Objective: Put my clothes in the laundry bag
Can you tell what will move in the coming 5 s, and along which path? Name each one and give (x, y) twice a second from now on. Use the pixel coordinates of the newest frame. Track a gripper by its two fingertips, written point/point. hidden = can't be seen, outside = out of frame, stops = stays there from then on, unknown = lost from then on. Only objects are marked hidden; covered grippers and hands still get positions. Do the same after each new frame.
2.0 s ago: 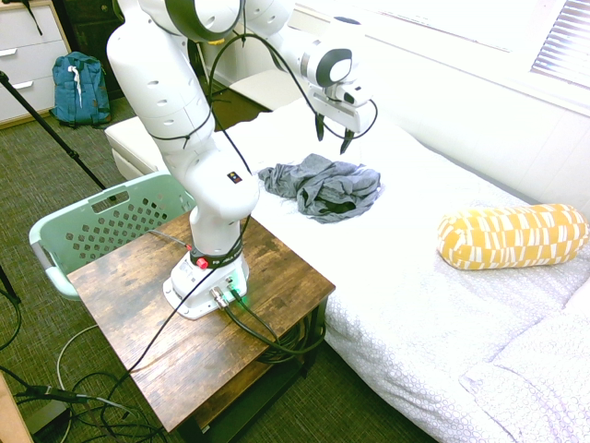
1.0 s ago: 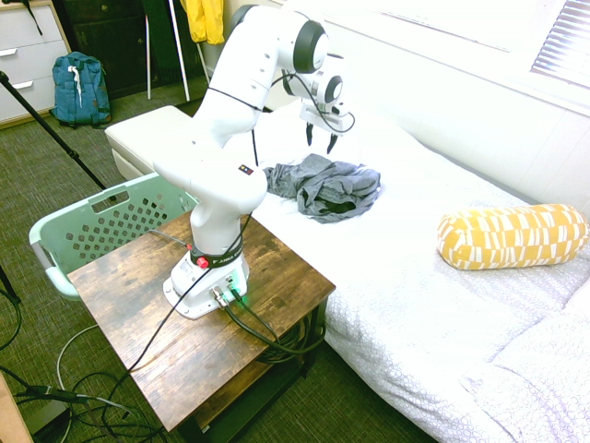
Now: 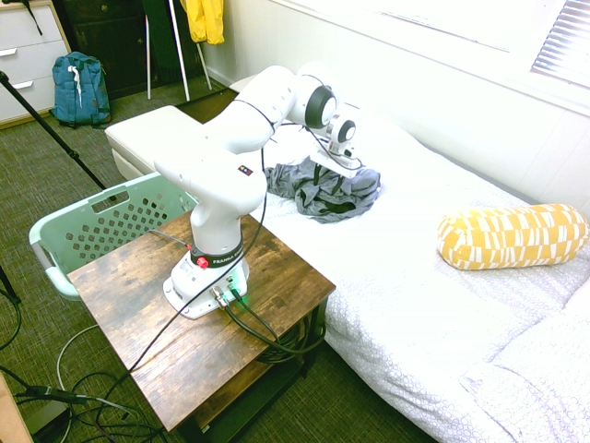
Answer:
gray garment: (324, 187) (324, 188) (324, 188) (324, 188) (323, 188) (316, 183) (309, 179) (293, 175) (226, 183) (152, 205) (158, 209)
robot gripper: (315, 184)/(335, 193) (311, 186)/(329, 195) (306, 189)/(324, 198) (305, 191)/(318, 199) (308, 191)/(312, 194) (301, 173)/(305, 176) (293, 156)/(298, 157) (273, 141)/(278, 142) (193, 152)/(199, 152) (128, 184)/(134, 184) (130, 183)/(142, 183)

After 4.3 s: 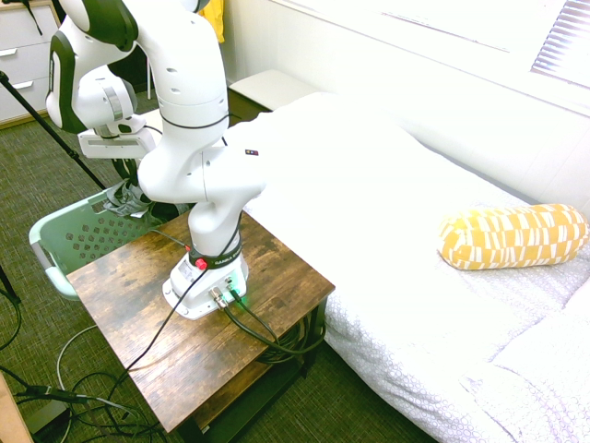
gray garment: (153, 205) (151, 206) (175, 216) stops
robot gripper: (127, 185)/(133, 185) (130, 184)/(136, 184) (129, 181)/(157, 180) (169, 175)/(198, 176) (211, 171)/(237, 174) (222, 177)/(248, 184) (225, 181)/(250, 190) (227, 183)/(245, 189) (231, 186)/(239, 188) (233, 186)/(238, 188) (225, 179)/(230, 181)

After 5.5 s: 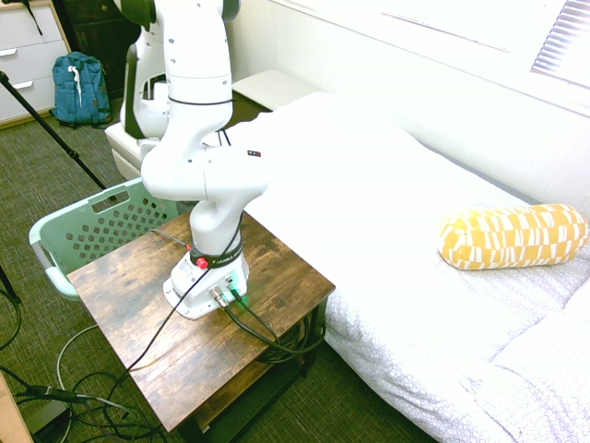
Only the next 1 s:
robot gripper: (172, 186)/(178, 186) (162, 192)/(168, 193) (153, 198)/(159, 198)

